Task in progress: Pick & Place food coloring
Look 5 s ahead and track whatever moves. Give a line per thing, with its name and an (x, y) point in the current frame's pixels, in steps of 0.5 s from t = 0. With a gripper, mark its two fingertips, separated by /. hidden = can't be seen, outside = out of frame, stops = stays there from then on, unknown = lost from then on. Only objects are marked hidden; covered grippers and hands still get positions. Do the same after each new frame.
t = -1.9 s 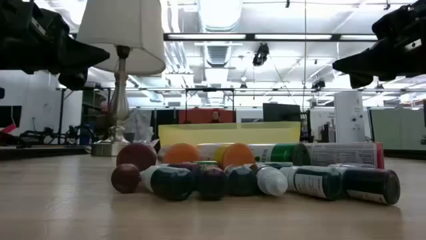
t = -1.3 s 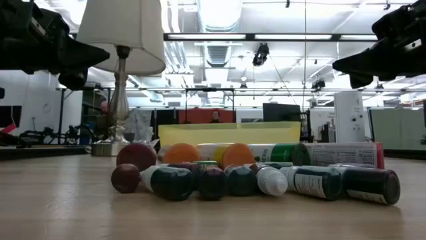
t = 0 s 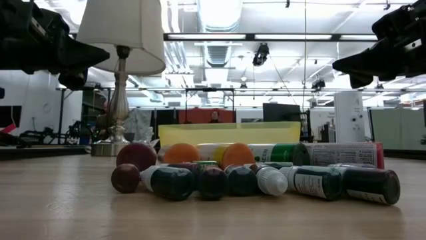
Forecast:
robot's right gripper: (332, 66)/(332, 66) (331, 65)/(331, 66) (329, 64)/(328, 65) (328, 57)/(328, 58) (336, 7)/(336, 8) outside outside outside outside outside outside

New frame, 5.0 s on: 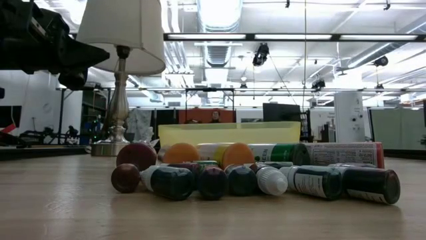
robot's right gripper: outside outside outside (252, 11)/(253, 12) (259, 38)/(260, 38) (271, 42)/(272, 49) (294, 54)/(294, 71) (317, 98)/(313, 109) (308, 121)/(311, 130) (311, 153)/(316, 159) (320, 176)/(324, 177)

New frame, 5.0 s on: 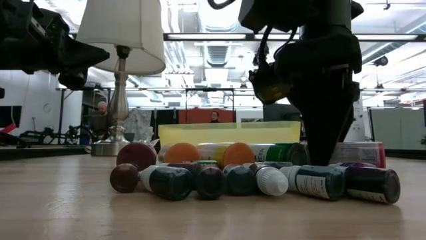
large red food coloring bottle: (337, 156) (309, 116) (281, 76) (256, 45) (250, 43) (274, 41) (314, 47) (322, 41) (335, 50) (332, 55) (317, 68)
robot's right gripper: (320, 176)/(324, 177) (317, 177)/(321, 177) (295, 129)/(300, 134) (235, 46)/(243, 53) (236, 44)/(243, 47) (256, 41)/(262, 46) (304, 48)/(308, 53) (308, 37)/(305, 44) (323, 48)/(315, 54) (325, 59)/(316, 65) (302, 60)/(294, 67)

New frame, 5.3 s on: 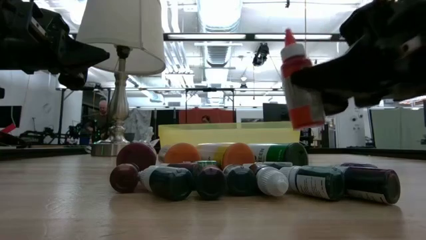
large red food coloring bottle: (302, 85) (286, 109) (283, 123) (283, 126) (287, 124) (289, 123) (288, 124) (288, 121) (287, 117) (286, 113) (281, 87)
robot's right gripper: (286, 85)/(281, 90) (268, 116)/(266, 118) (268, 128)/(266, 129) (268, 129)/(266, 130) (273, 125)/(269, 128) (273, 117)/(270, 119) (272, 115)/(270, 119) (272, 96)/(269, 104) (271, 93)/(269, 100) (270, 88)/(269, 92) (266, 48)/(266, 54)

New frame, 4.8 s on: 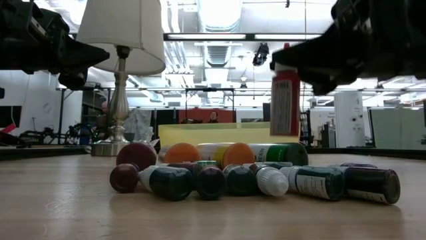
large red food coloring bottle: (286, 95) (274, 76) (268, 99) (268, 115) (269, 127) (273, 131) (276, 134) stops
robot's right gripper: (269, 59)/(268, 65) (260, 51)/(263, 55) (256, 78)/(260, 80) (257, 97)/(262, 99) (257, 108)/(262, 109) (264, 114)/(269, 115) (265, 116)/(270, 117) (264, 117)/(271, 118) (263, 106)/(270, 108) (262, 69)/(268, 76) (255, 32)/(259, 43)

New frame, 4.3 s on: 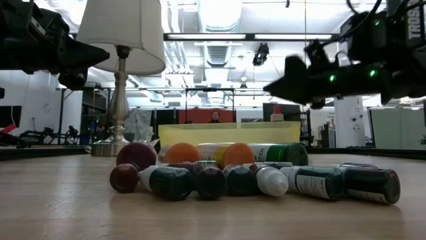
large green food coloring bottle: (269, 155) (269, 155) (269, 155) (269, 155) (269, 155) (269, 155) (269, 155) (270, 155) (273, 155) (277, 155) (269, 131)
robot's right gripper: (262, 88)/(269, 92) (258, 47)/(262, 56) (245, 23)/(250, 34) (222, 21)/(232, 37) (211, 40)/(227, 61) (208, 67)/(229, 84) (222, 117)/(242, 126) (229, 143)/(248, 148) (234, 160)/(253, 162) (239, 160)/(251, 162) (234, 141)/(242, 144)

